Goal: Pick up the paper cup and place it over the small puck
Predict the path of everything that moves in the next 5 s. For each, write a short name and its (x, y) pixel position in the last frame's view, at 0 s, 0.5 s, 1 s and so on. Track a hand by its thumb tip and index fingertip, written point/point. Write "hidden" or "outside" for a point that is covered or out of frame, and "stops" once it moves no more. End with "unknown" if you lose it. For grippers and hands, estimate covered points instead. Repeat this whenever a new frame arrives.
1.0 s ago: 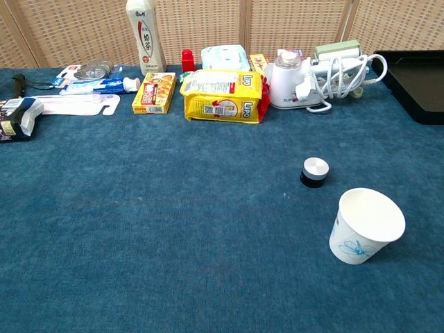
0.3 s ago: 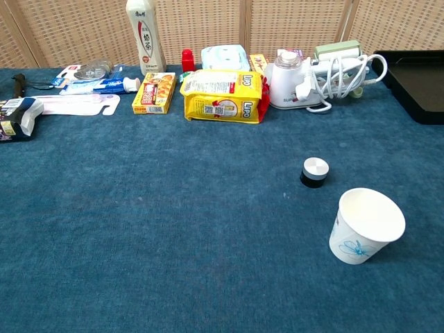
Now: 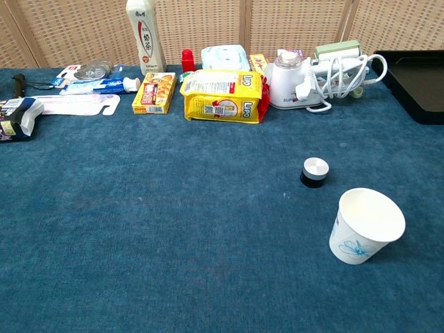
white floral paper cup: (365, 226) (365, 226) (365, 226) (365, 226) (368, 227) (369, 227) (334, 206) (282, 194) (262, 191) (260, 193) (281, 192)
five-fingered robot hand: outside (407, 191)/(361, 128) (377, 230)/(344, 169) (368, 245)/(338, 186) (369, 247)/(347, 196) (365, 240)/(359, 198) (335, 212)/(333, 174) (283, 192)/(280, 160) (261, 190)/(264, 160) (260, 194)/(265, 164) (274, 195)/(269, 144)

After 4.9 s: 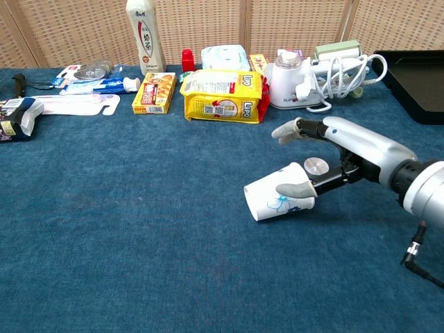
white floral paper cup: (281, 192) (281, 192) (281, 192) (281, 192) (283, 194) (282, 187) (277, 163) (278, 141) (286, 133) (298, 138) (305, 146)
five-fingered robot hand: (277, 189)/(273, 135) (265, 219)/(256, 177) (256, 213)/(246, 173) (258, 217)/(248, 178) (263, 219)/(255, 183) (260, 203)/(259, 172) (252, 163)/(260, 138) (255, 132)/(267, 113) (265, 123)/(276, 106) (279, 129)/(289, 112) (291, 137)/(300, 117)

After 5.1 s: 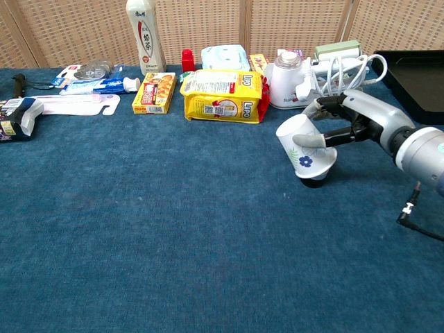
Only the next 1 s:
white floral paper cup: (307, 147) (313, 159) (312, 160)
five-fingered robot hand: (293, 139)/(302, 118) (330, 135)/(325, 93) (345, 105)/(339, 71)

